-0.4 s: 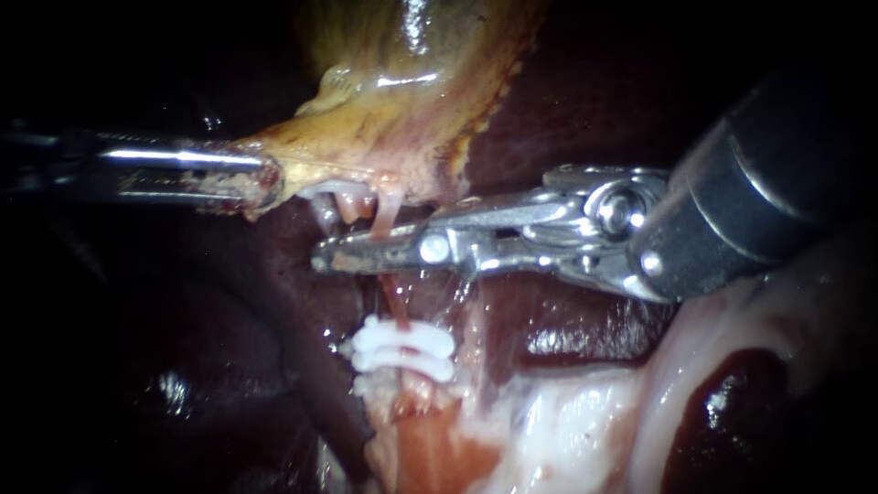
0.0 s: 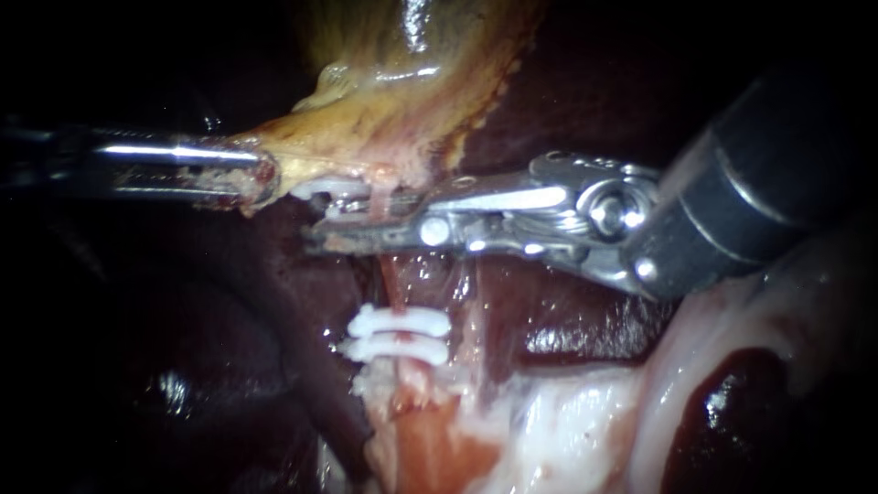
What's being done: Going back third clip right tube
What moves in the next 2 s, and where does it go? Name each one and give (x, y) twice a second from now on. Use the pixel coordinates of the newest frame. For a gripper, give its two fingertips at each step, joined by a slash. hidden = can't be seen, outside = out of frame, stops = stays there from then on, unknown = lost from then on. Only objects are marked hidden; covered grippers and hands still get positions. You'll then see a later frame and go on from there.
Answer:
white surgical clip: (372, 224) (388, 228) stops
right gripper: (306, 243)/(327, 209) (320, 257)/(333, 211) (387, 288)/(381, 206) (471, 308)/(466, 218) (521, 320)/(517, 225)

